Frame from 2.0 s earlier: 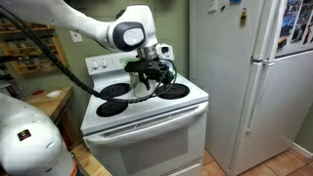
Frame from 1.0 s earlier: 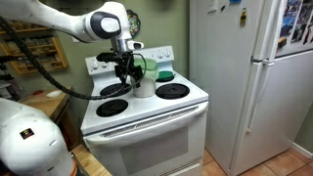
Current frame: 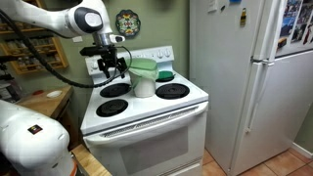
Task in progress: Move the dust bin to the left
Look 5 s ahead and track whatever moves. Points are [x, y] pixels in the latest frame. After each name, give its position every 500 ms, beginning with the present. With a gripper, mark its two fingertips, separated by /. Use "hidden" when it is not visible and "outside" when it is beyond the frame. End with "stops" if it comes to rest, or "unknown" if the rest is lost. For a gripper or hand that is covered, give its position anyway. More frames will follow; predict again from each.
gripper: [123, 78]/[110, 79] [115, 78]/[101, 83] [117, 81]/[105, 88] [119, 81]/[107, 89] [120, 79]/[111, 89] [122, 80]/[115, 91] [125, 80]/[118, 91] [127, 78]/[123, 89] [128, 78]/[126, 89] [130, 78]/[129, 87] [132, 81]/[131, 85]

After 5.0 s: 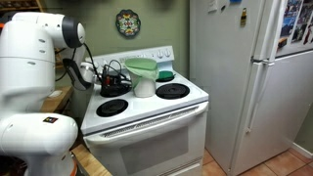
gripper: [132, 81]/[131, 85] [132, 81]/[131, 84] [132, 79]/[131, 88] [134, 81]/[133, 87] [133, 82]/[133, 83] [130, 78]/[130, 79] [128, 73]/[128, 74] [128, 74]/[128, 74] [125, 68]/[125, 68] [124, 62]/[123, 62] [125, 59]/[124, 59]

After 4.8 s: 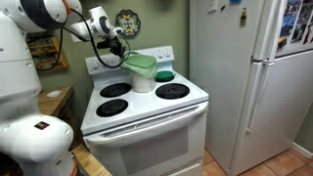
white dust bin with green lid: [141, 72] [140, 72] [139, 73] [139, 73] [140, 73] [141, 73] [141, 71] [142, 70] [141, 63] [140, 57] [139, 54]
gripper: [124, 59]/[123, 59] [125, 59]/[124, 59] [124, 52]/[123, 52] [128, 48]/[128, 48] [132, 47]/[132, 46] [133, 46]/[132, 45] [136, 43]/[136, 42] [137, 41]/[137, 40] [138, 35]/[137, 34] [133, 22]/[132, 21] [132, 24]/[132, 23]

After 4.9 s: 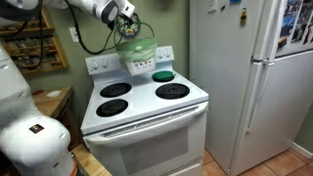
white dust bin with green lid: [138, 55] [141, 49] [144, 44] [143, 39] [143, 34] [127, 35] [120, 40] [118, 48] [118, 50] [116, 51] [109, 58]
gripper: [132, 24]/[132, 23] [134, 23]/[134, 22] [137, 9]/[137, 8] outside outside outside [116, 2]/[116, 1] [115, 13]/[115, 12] [116, 15]/[116, 14] [116, 16]/[116, 15] [107, 23]/[107, 23]

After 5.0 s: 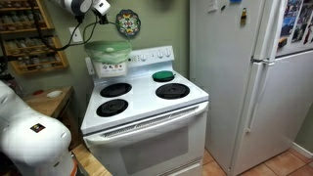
white dust bin with green lid: [109, 58] [101, 65] [104, 72] [108, 79] [105, 82] [105, 84] [104, 85] stops
gripper: [107, 23]/[107, 23] [98, 30]/[98, 29] [101, 39]/[101, 38] [105, 43]/[105, 42] [102, 45]/[102, 44] [102, 47]/[102, 47] [102, 48]/[102, 47] [101, 48]/[101, 47] [100, 51]/[101, 43] [100, 52]/[101, 39] [98, 51]/[99, 38]

